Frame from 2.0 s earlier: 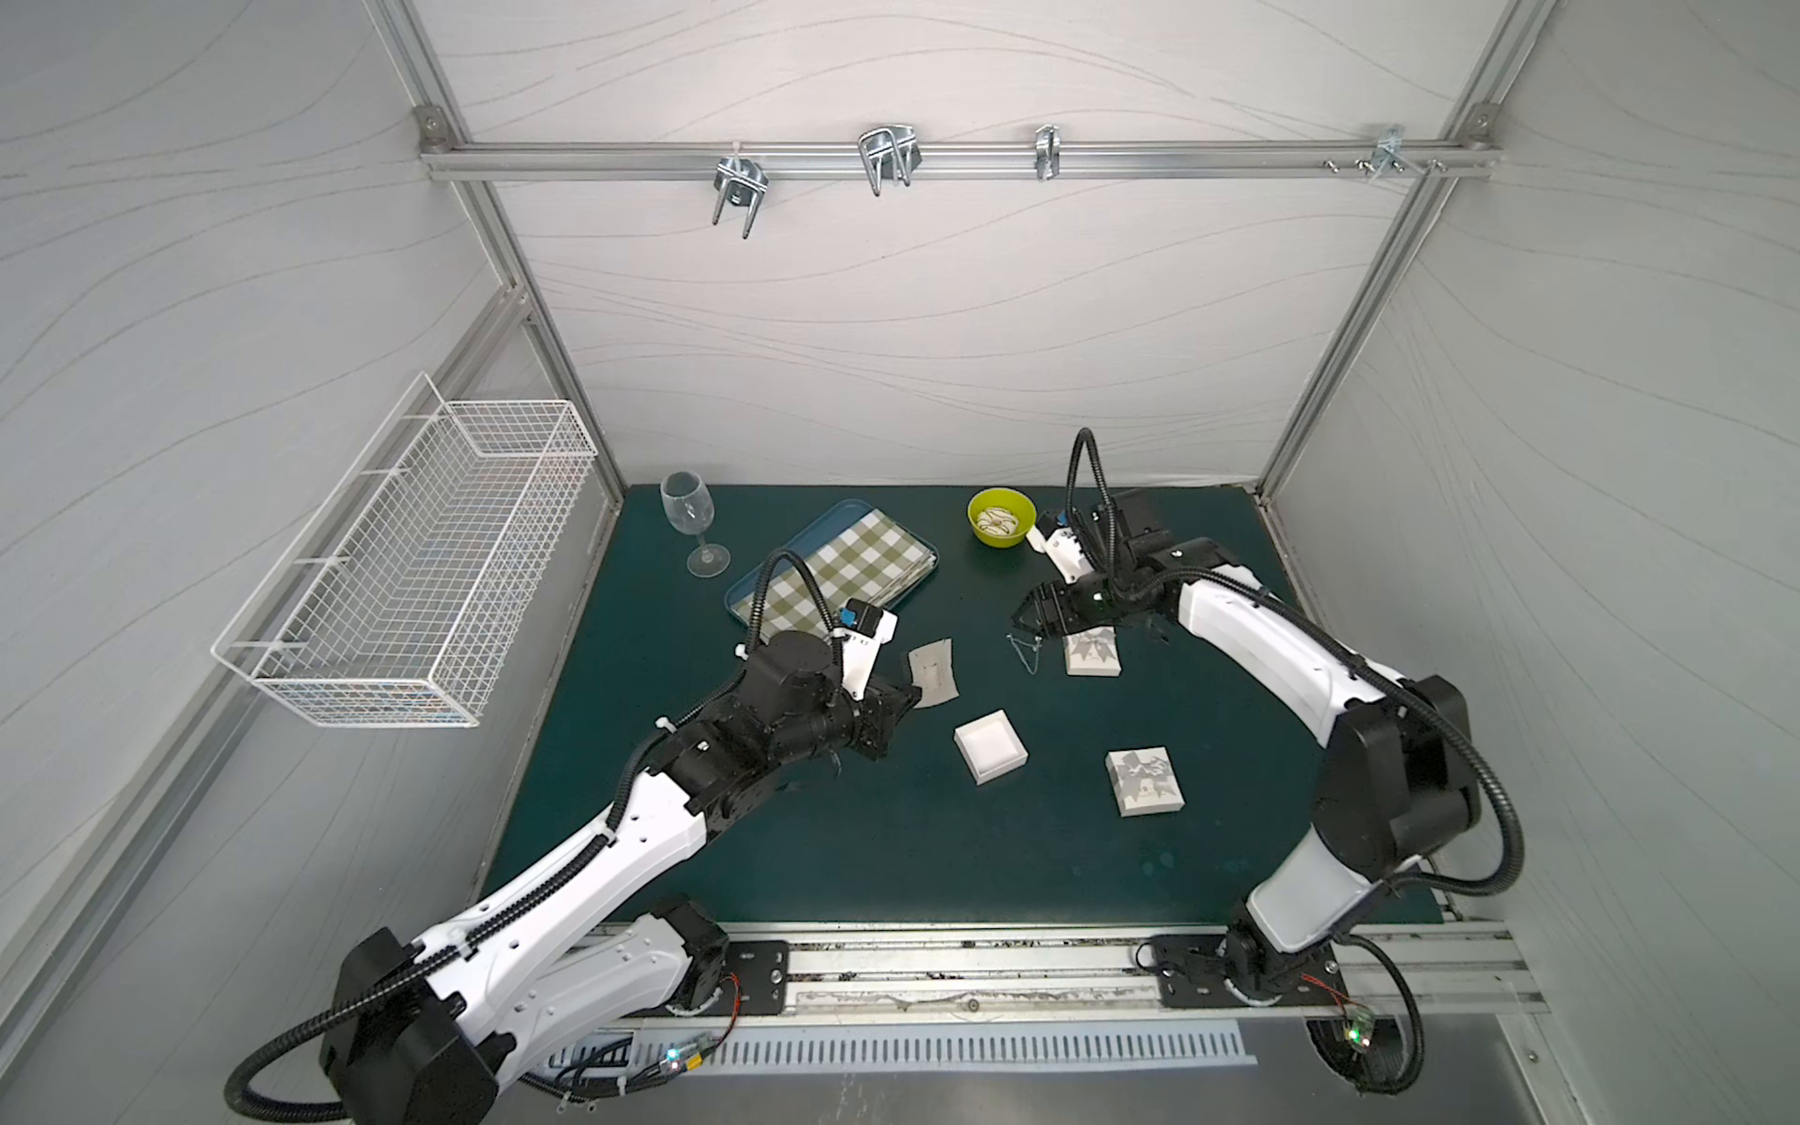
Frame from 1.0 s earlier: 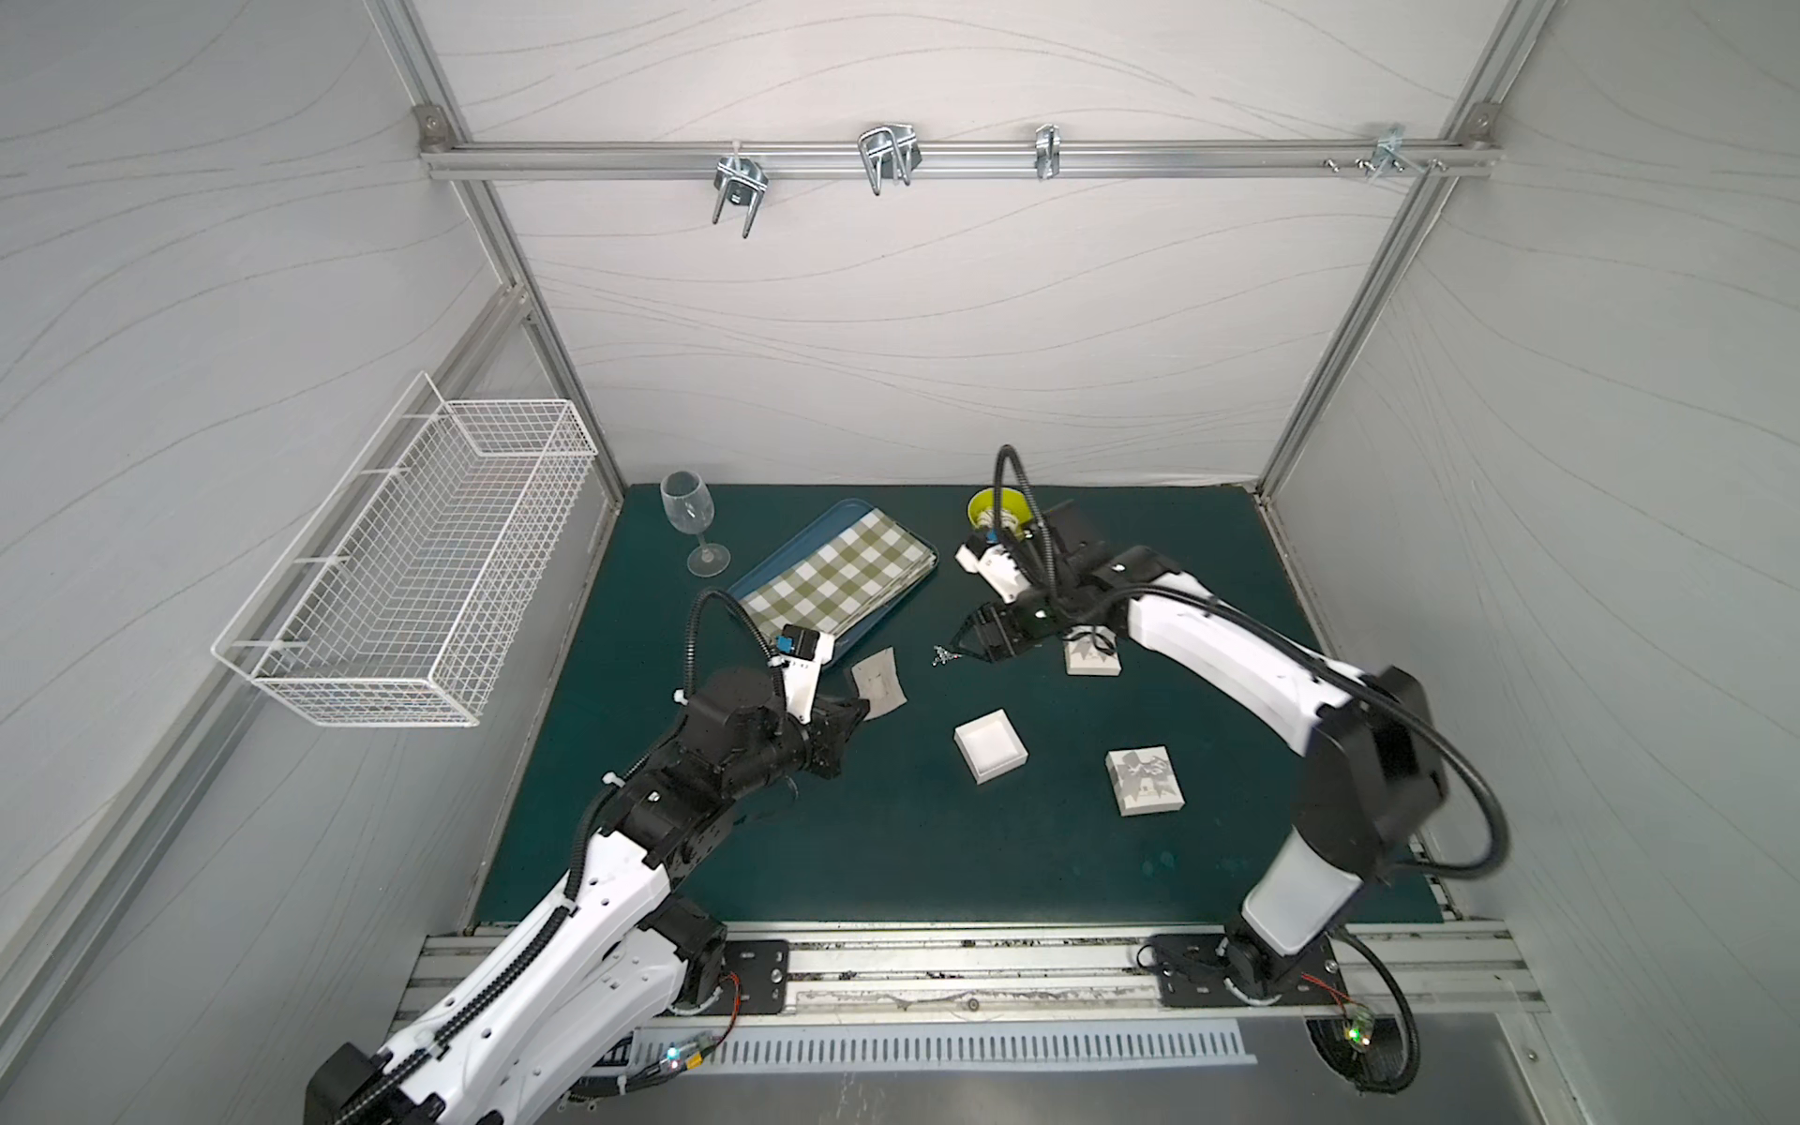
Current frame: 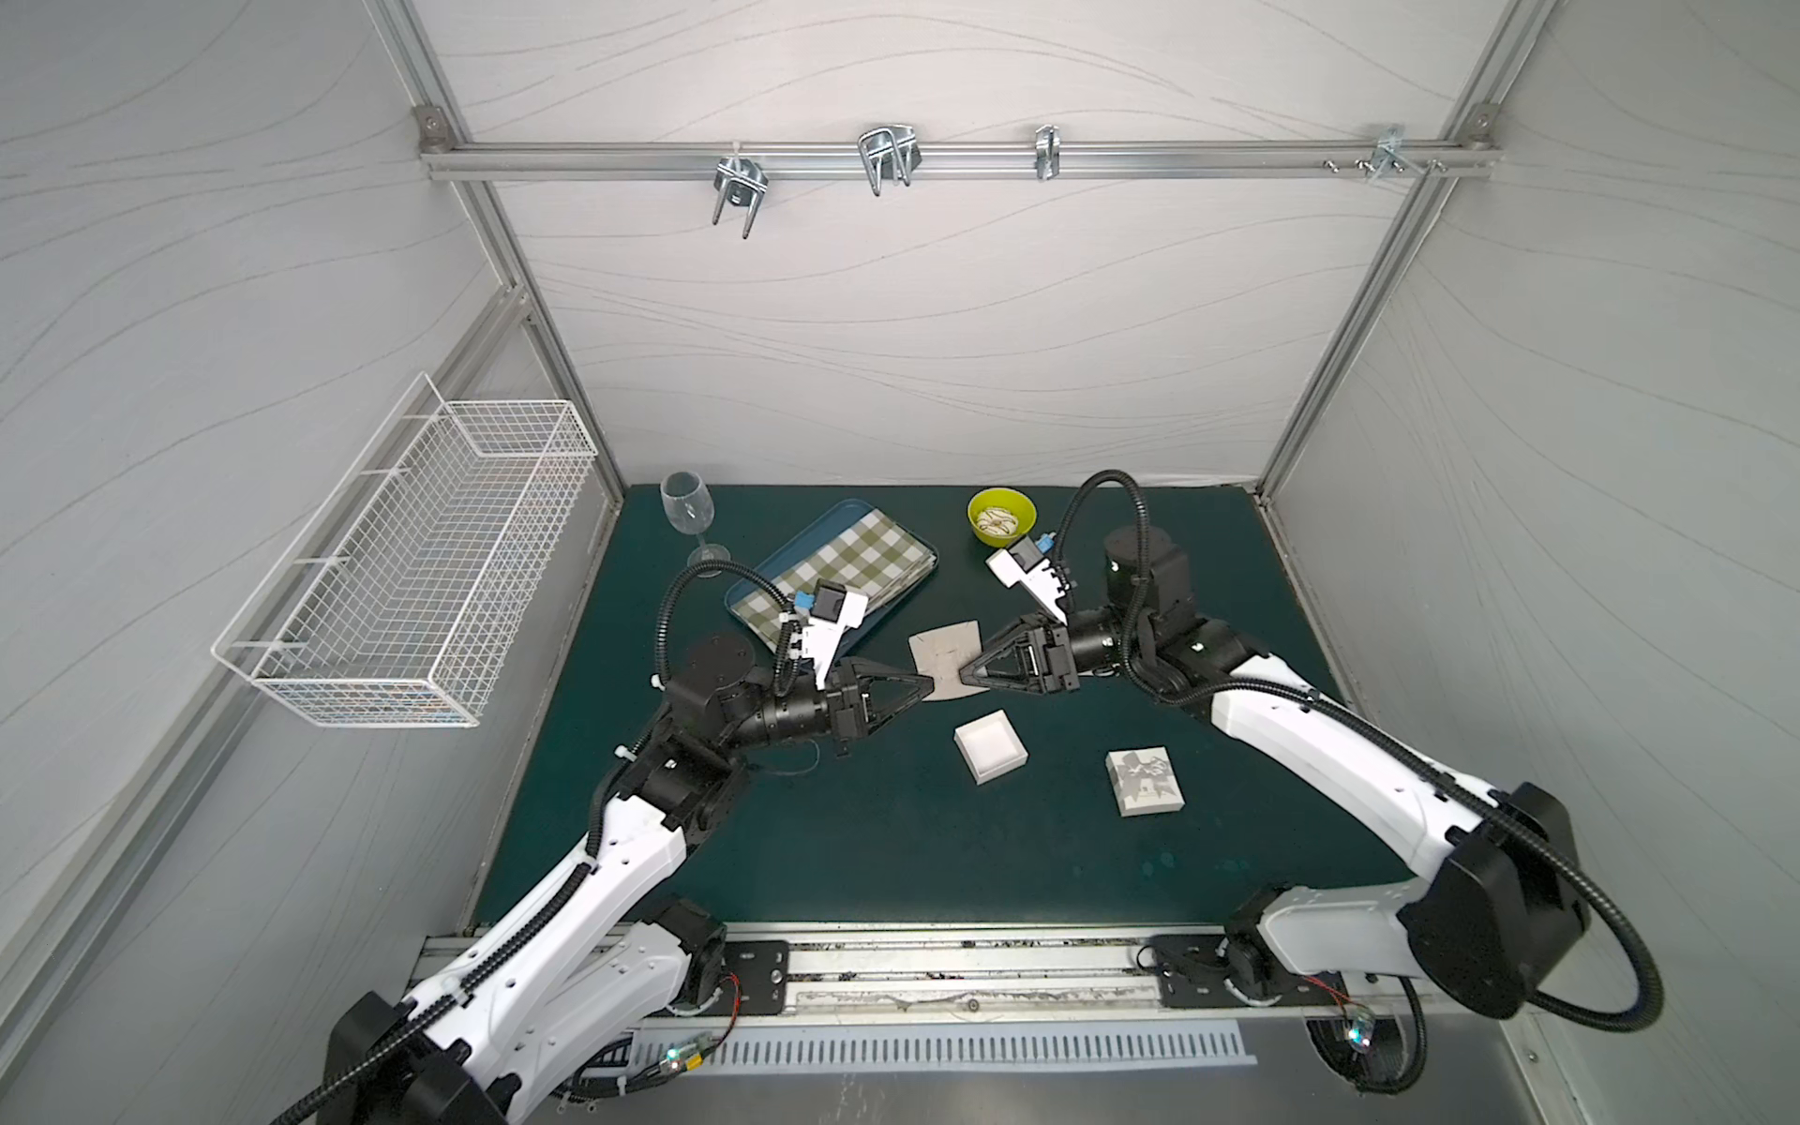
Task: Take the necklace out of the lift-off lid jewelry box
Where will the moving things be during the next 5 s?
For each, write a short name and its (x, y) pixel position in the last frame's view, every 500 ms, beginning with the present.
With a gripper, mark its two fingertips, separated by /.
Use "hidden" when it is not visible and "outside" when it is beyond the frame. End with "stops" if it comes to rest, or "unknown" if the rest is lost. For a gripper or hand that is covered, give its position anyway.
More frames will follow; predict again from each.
grey square insert pad: (945, 661) (985, 670) (988, 714) (990, 727) (988, 732) (985, 743) (984, 752) stops
left gripper: (931, 678)/(931, 689) (909, 702)/(911, 713) (898, 754)/(900, 772) (925, 753)/(925, 776) (936, 749)/(936, 772) (945, 746)/(945, 769) (950, 745)/(950, 768) (935, 736)/(935, 759) (944, 748)/(944, 770) stops
right gripper: (959, 667)/(962, 678) (997, 671)/(1000, 680) (998, 713)/(1002, 722) (998, 721)/(1004, 730) (998, 727)/(1004, 735) (995, 740)/(1000, 748) (986, 745)/(992, 754) (973, 743)/(979, 751) (973, 754)/(980, 762) stops

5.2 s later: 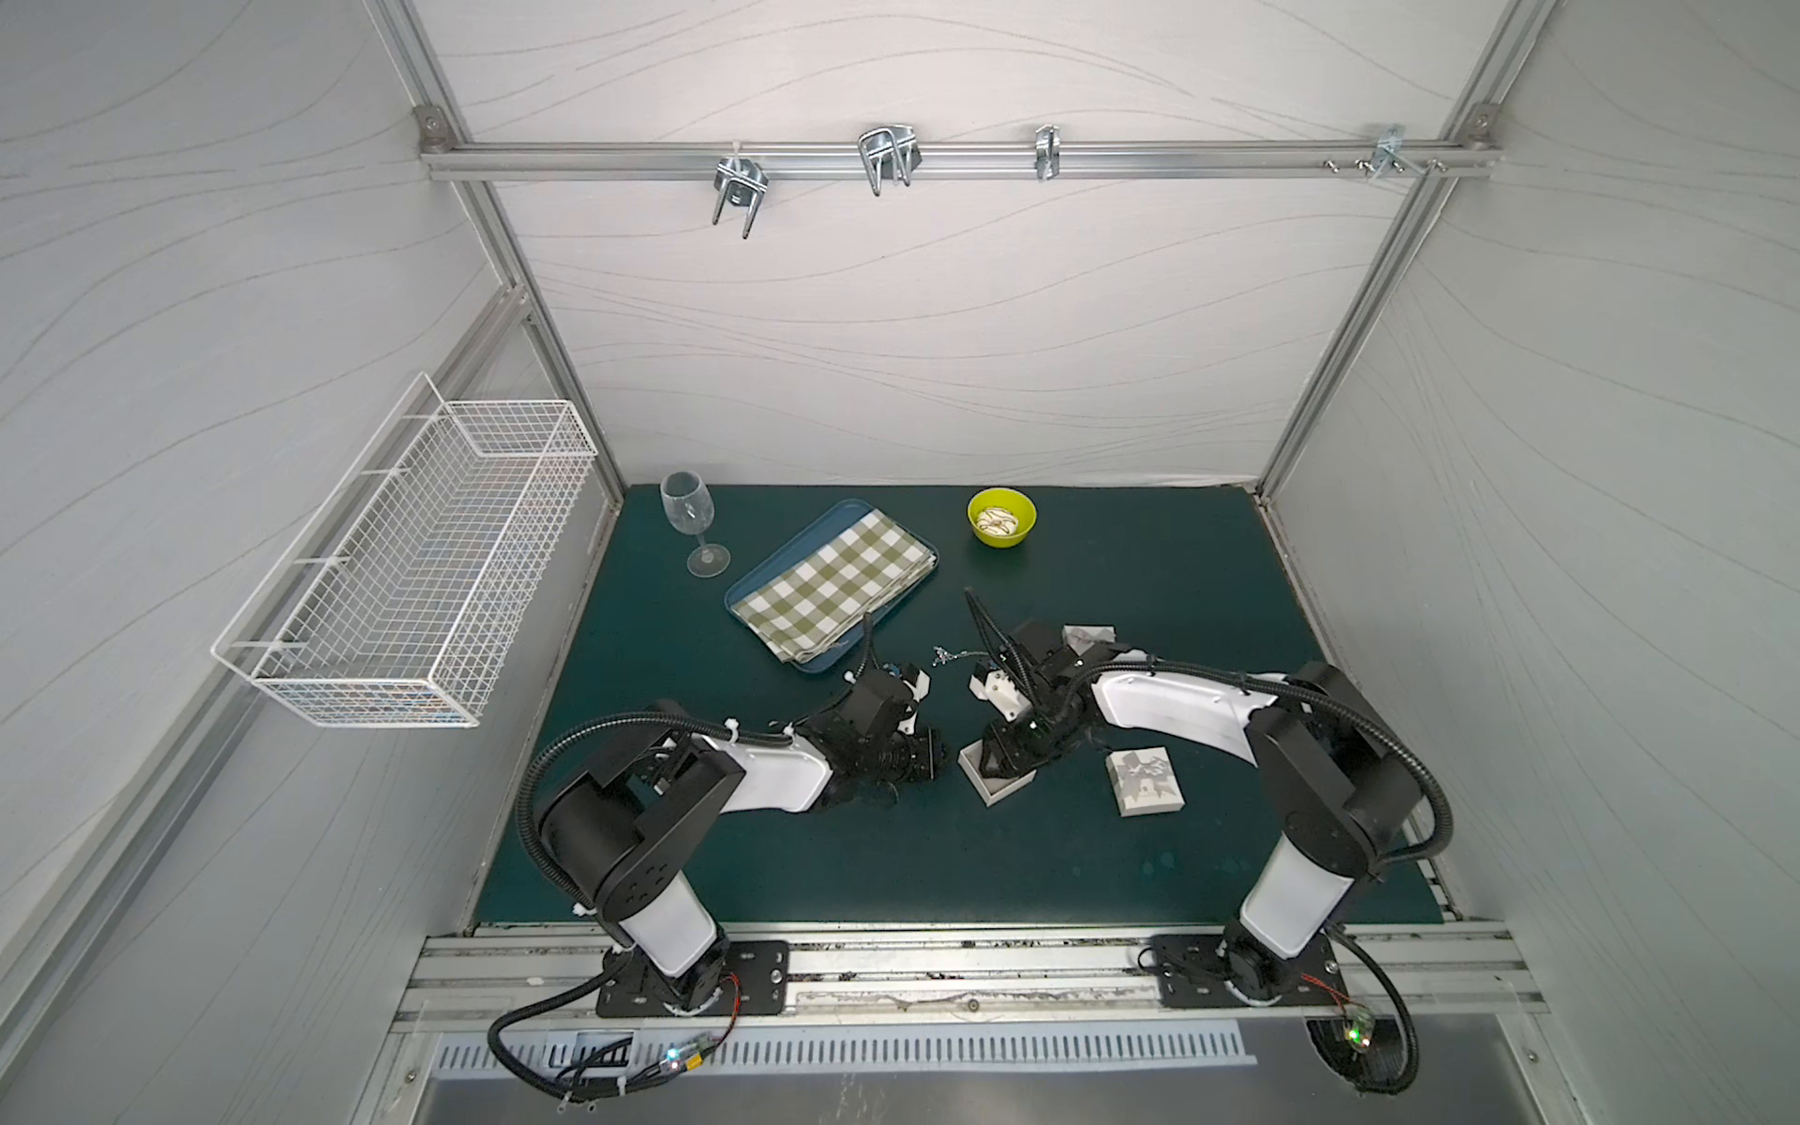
white box lid with bow: (1091, 650) (1091, 650) (1091, 650) hidden (1091, 650) (1091, 650) (1092, 650) (1090, 654) (1067, 690) (1038, 748) (1028, 746)
left gripper: (945, 745)/(945, 768) (941, 744)/(941, 766) (936, 740)/(935, 762) (948, 717)/(945, 739) (1014, 674)/(1008, 696) (1043, 692)/(1035, 712) (1043, 691)/(1034, 710) (1030, 685)/(1022, 705) (965, 704)/(960, 726) (899, 770)/(897, 792) (908, 776)/(905, 799)
right gripper: (982, 768)/(990, 773) (979, 753)/(987, 760) (980, 732)/(989, 741) (1002, 686)/(1014, 698) (1070, 619)/(1091, 633) (1067, 624)/(1104, 634) (1069, 634)/(1109, 640) (1065, 643)/(1107, 648) (1042, 680)/(1079, 686) (1013, 740)/(1044, 749) (1005, 740)/(1036, 752)

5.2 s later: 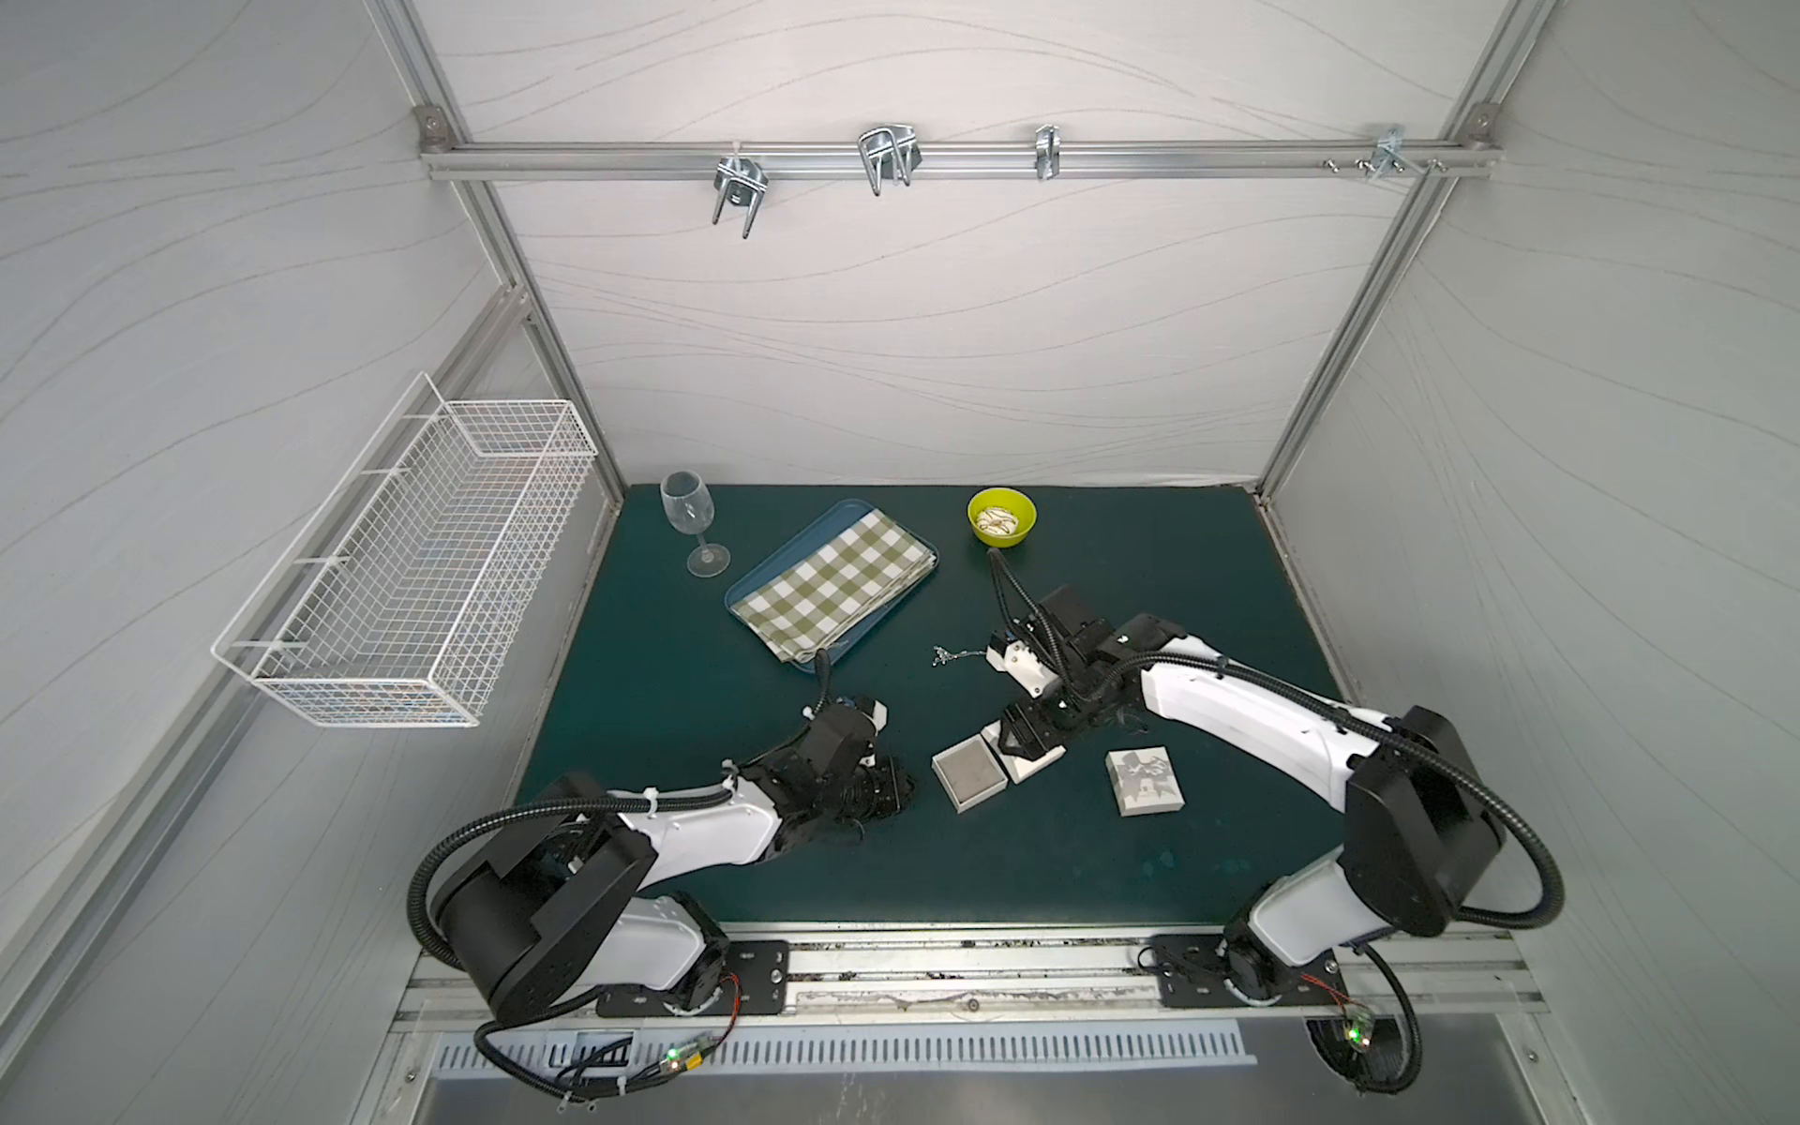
white box lid with bow: (1024, 745) (998, 757) (1010, 762) (1003, 757) (1001, 755) (999, 760) (996, 764) (998, 763) (1004, 768) (993, 771) (987, 771)
left gripper: (911, 779)/(908, 802) (948, 765)/(948, 787) stops
right gripper: (1001, 740)/(1032, 754) (973, 757)/(1007, 768) (982, 759)/(1015, 771) (977, 752)/(1011, 764) (974, 749)/(1008, 760) (973, 754)/(1005, 764) (971, 759)/(1002, 767) (970, 757)/(1004, 766) (976, 762)/(1010, 773) (967, 762)/(1001, 771) (962, 762)/(993, 773)

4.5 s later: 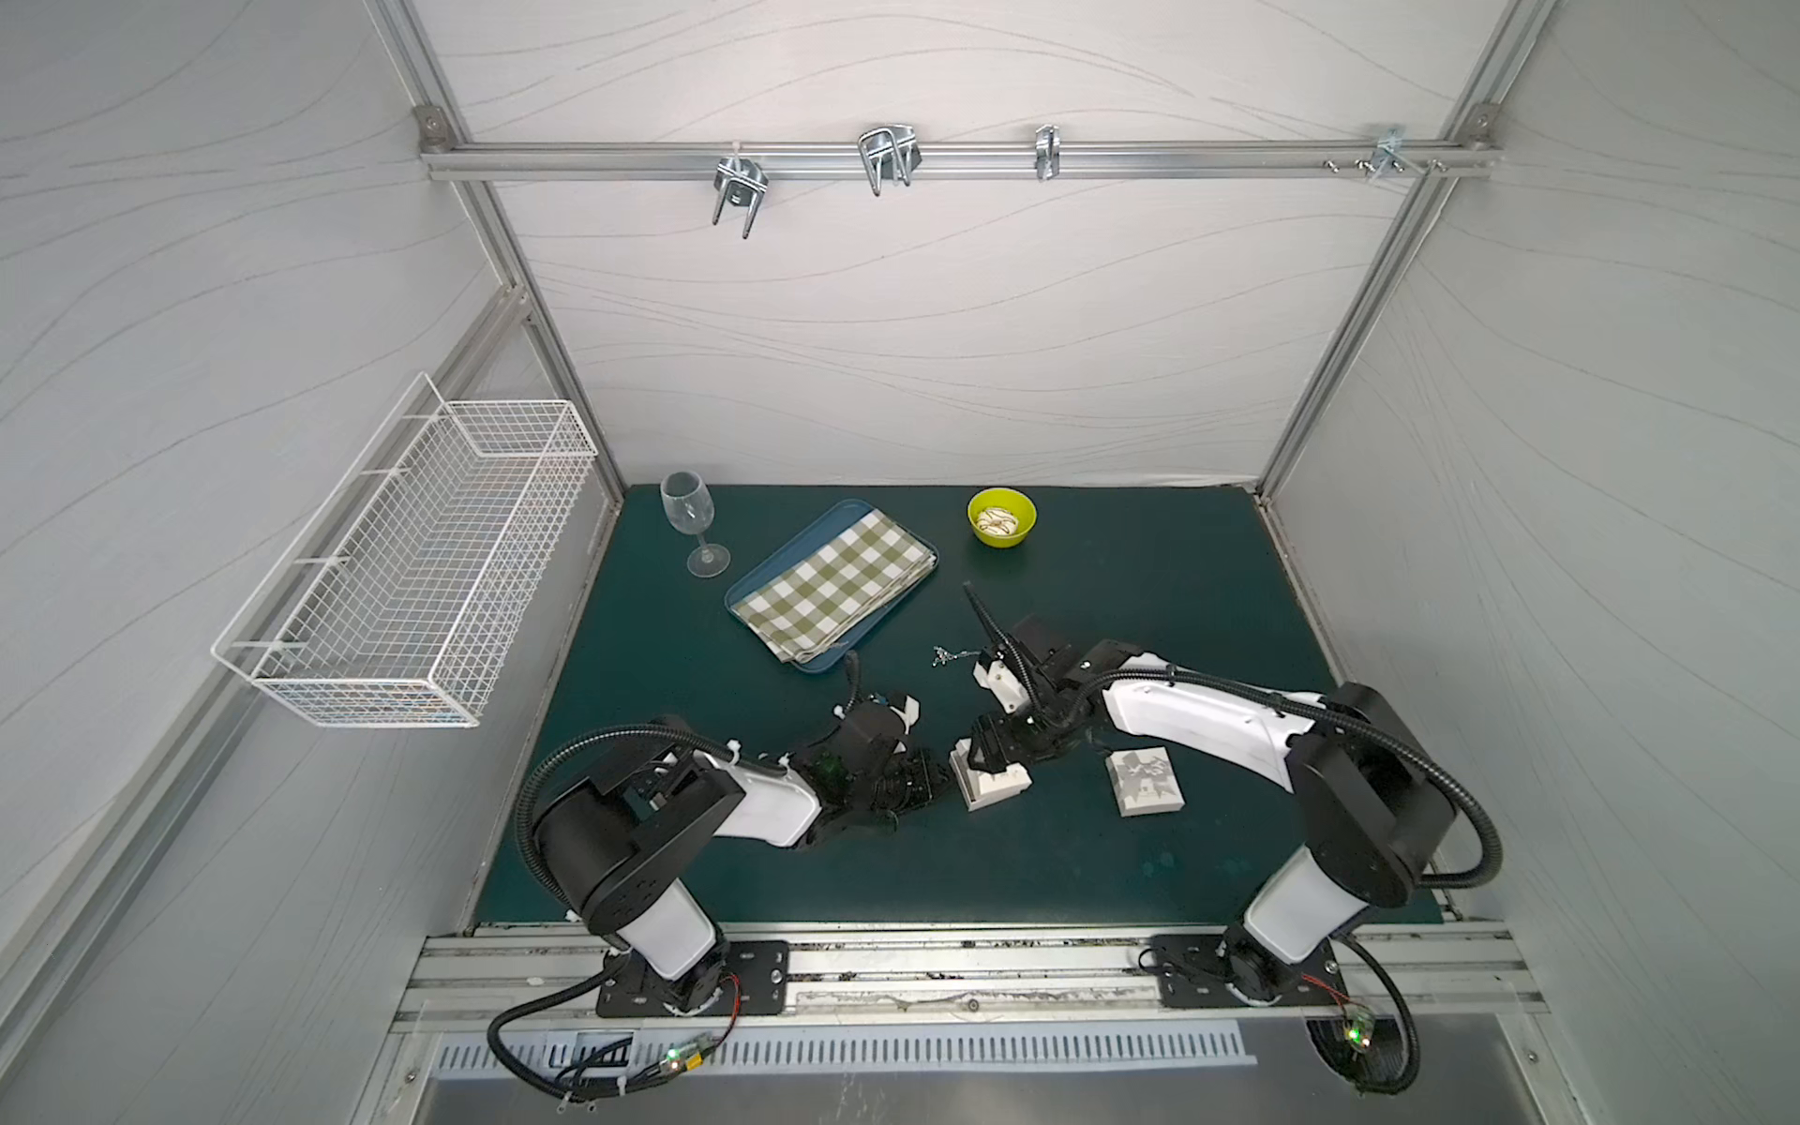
white jewelry box base: (987, 773) (987, 776) (987, 776) (986, 777) (985, 778) (973, 771) (906, 742) (853, 727) hidden hidden hidden
white box lid with bow: (993, 771) (987, 771) (987, 771) (986, 772) (985, 773) (973, 766) (906, 738) (853, 723) hidden (852, 723) (852, 723)
white jewelry box base: (1145, 785) (1145, 785) (1145, 785) (1145, 785) (1145, 785) (1145, 785) (1145, 785) (1145, 785) (1145, 785) (1134, 785) (1107, 785)
left gripper: (948, 768)/(945, 790) (953, 768)/(951, 790) (953, 765)/(951, 787) (952, 765)/(950, 787) (951, 765)/(949, 787) (946, 754)/(943, 775) (886, 721)/(883, 742) (827, 703)/(825, 725) (924, 719)/(917, 743) (1013, 753)/(1002, 781) (1000, 766)/(989, 794)
right gripper: (967, 762)/(1001, 771) (962, 762)/(993, 773) (970, 757)/(1001, 762) (978, 762)/(1003, 772) (985, 767)/(1006, 782) (979, 764)/(991, 781) (913, 737)/(917, 757) (914, 690)/(925, 712) (1068, 690)/(1086, 714) (1126, 717)/(1153, 740) (1080, 745)/(1125, 763)

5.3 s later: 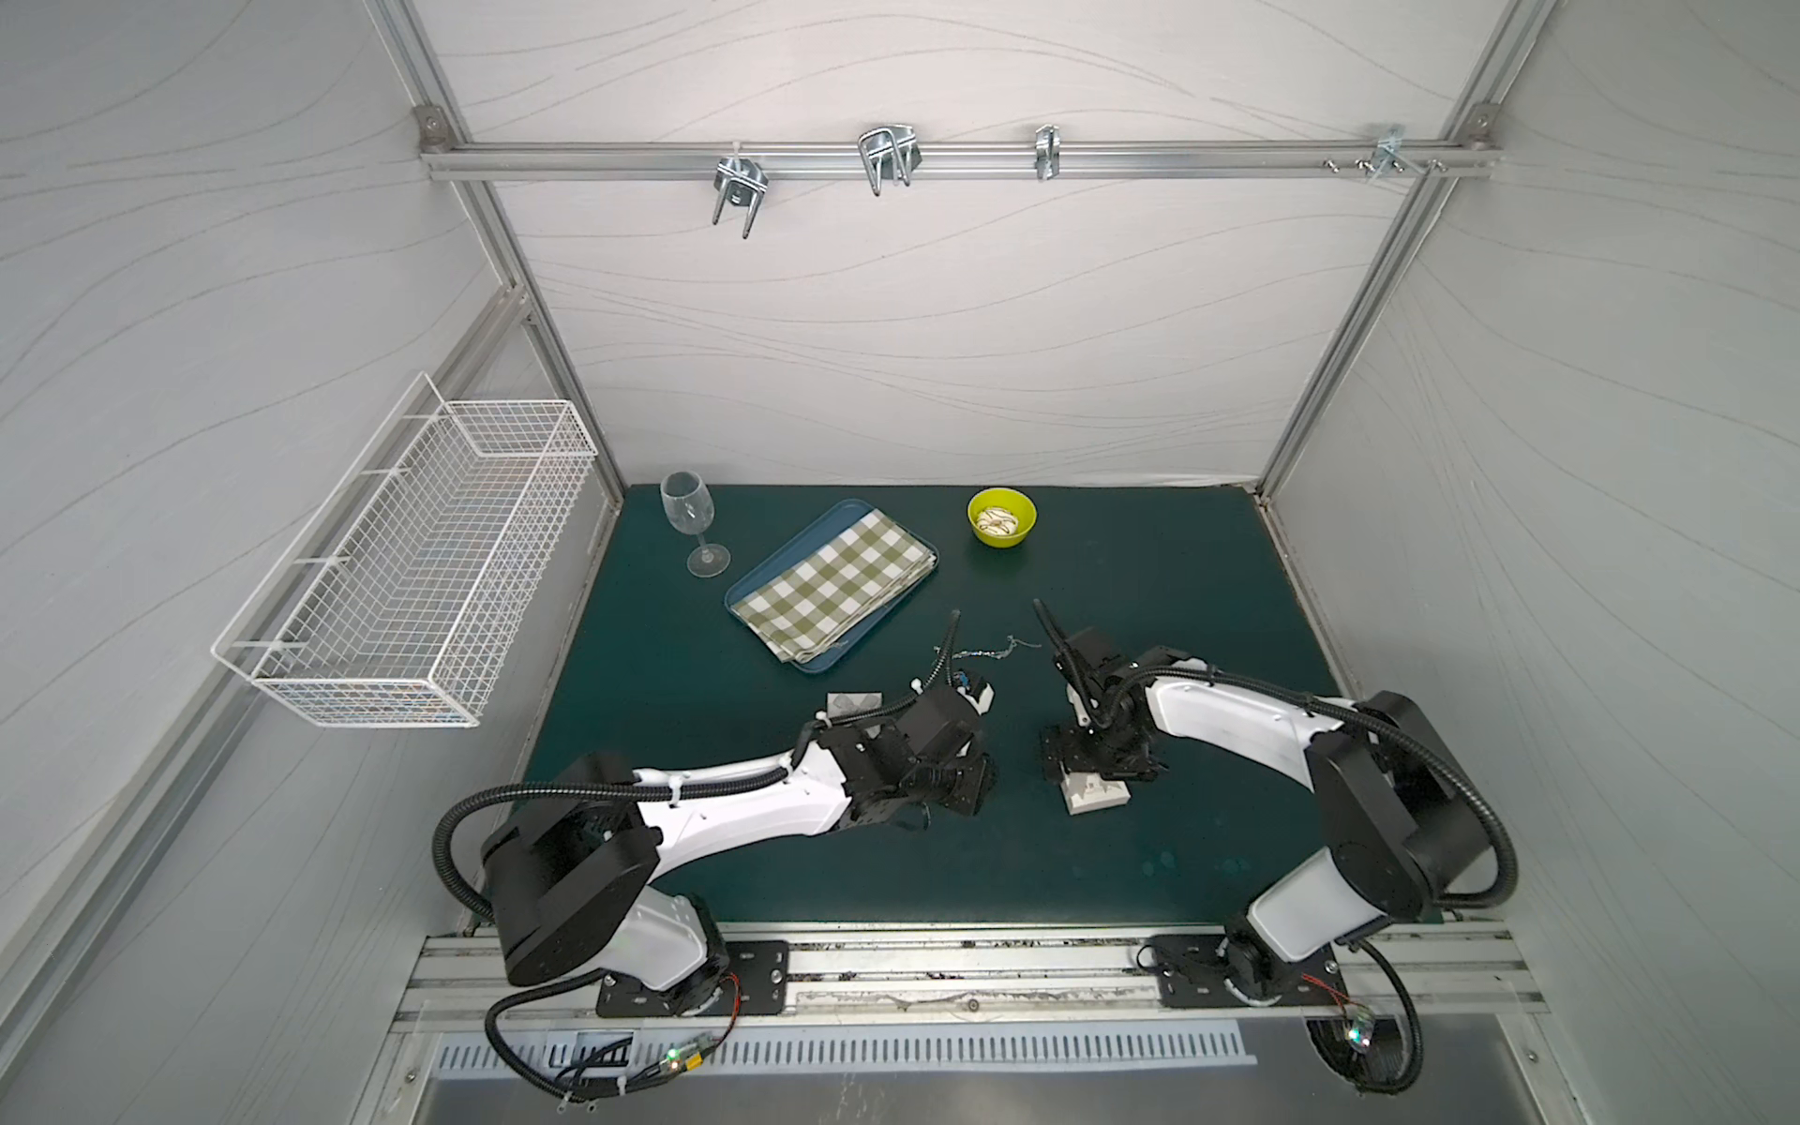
white box lid with bow: (1091, 779) (1063, 760) (1052, 733) (1059, 730) (1060, 731) (1060, 731) (1064, 728) (1071, 723) (1090, 724) (1128, 735) (1136, 737)
white jewelry box base: (1091, 785) (1063, 766) (1052, 739) (1059, 735) (1060, 737) (1059, 737) (1054, 738) (1047, 741) (1040, 744) stops
left gripper: (993, 773)/(982, 802) (964, 772)/(945, 806) (983, 779)/(941, 822) (1021, 783)/(959, 828) (1037, 782)/(974, 823) (1036, 778)/(976, 819) (1029, 760)/(991, 806) (1019, 737)/(1017, 789) (1009, 724)/(1030, 780) stops
right gripper: (1052, 762)/(1108, 776) (1032, 754)/(1077, 764) (1020, 733)/(1063, 739) (1025, 734)/(1076, 734) (1027, 735)/(1077, 734) (1025, 736)/(1077, 734) (1029, 729)/(1082, 729) (1038, 716)/(1089, 722) (1062, 698)/(1112, 709) (1107, 672)/(1156, 690) (1089, 683)/(1134, 704)

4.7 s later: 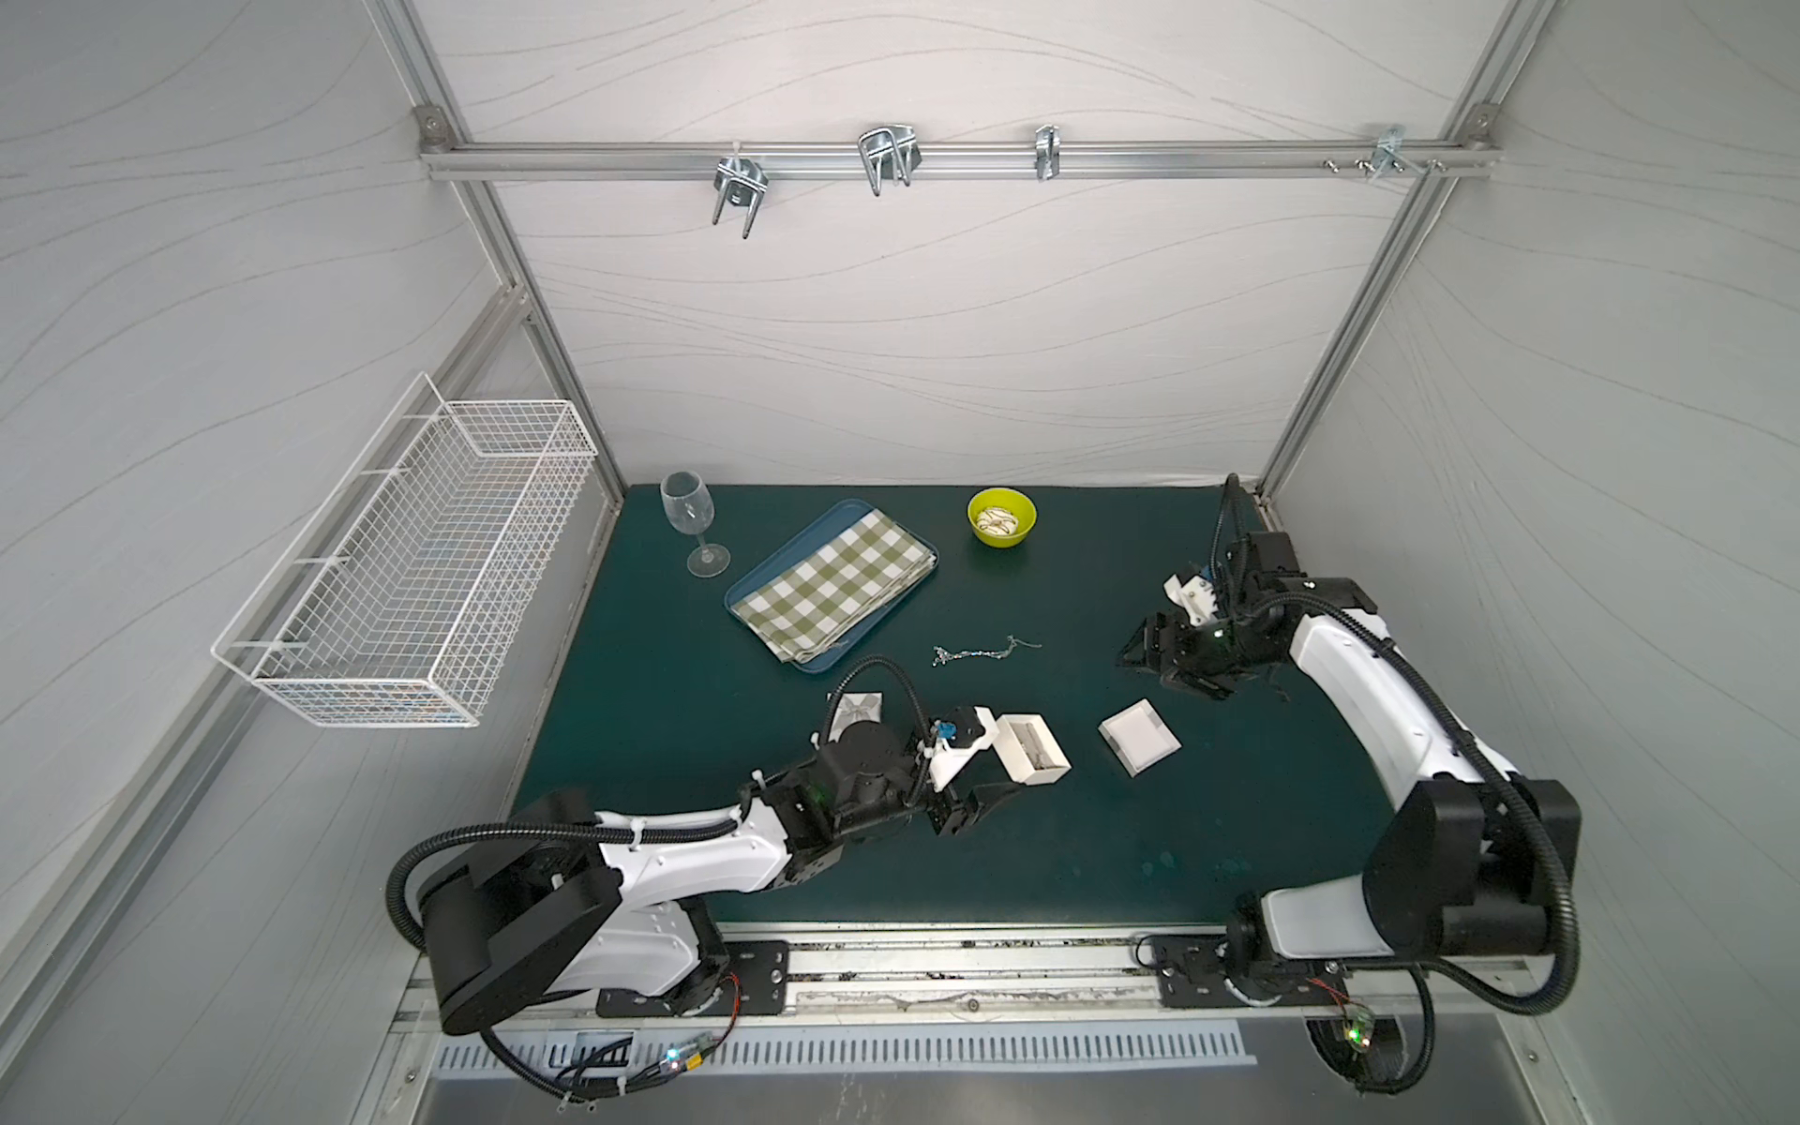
white jewelry box base: (1029, 748) (1024, 740) (1021, 737) (1022, 746) (1023, 762) (1021, 787) (1021, 789) (1016, 790) (1008, 790) (1015, 785) (1025, 782)
grey square insert pad: (1035, 745) (1029, 737) (1027, 734) (1025, 745) (1023, 761) (1021, 785) (1021, 786) (1016, 787) (1008, 787) (1015, 781) (1023, 768)
left gripper: (998, 728)/(1024, 785) (993, 720)/(1012, 779) (990, 720)/(1012, 779) (957, 737)/(987, 792) (925, 758)/(960, 795) (913, 786)/(939, 772) (943, 804)/(959, 780) (974, 816)/(987, 792) (982, 815)/(994, 789) (978, 804)/(991, 779) (970, 792)/(985, 767)
right gripper: (1119, 661)/(1164, 683) (1069, 697)/(1114, 717) (1035, 734)/(1049, 745) (1040, 739)/(1051, 753) (1041, 750)/(1051, 766) (1025, 772)/(1042, 787) (1010, 779)/(1029, 795) (1000, 787)/(1020, 807) (999, 788)/(1019, 808) (1008, 785)/(1026, 802) (1012, 775)/(1028, 787)

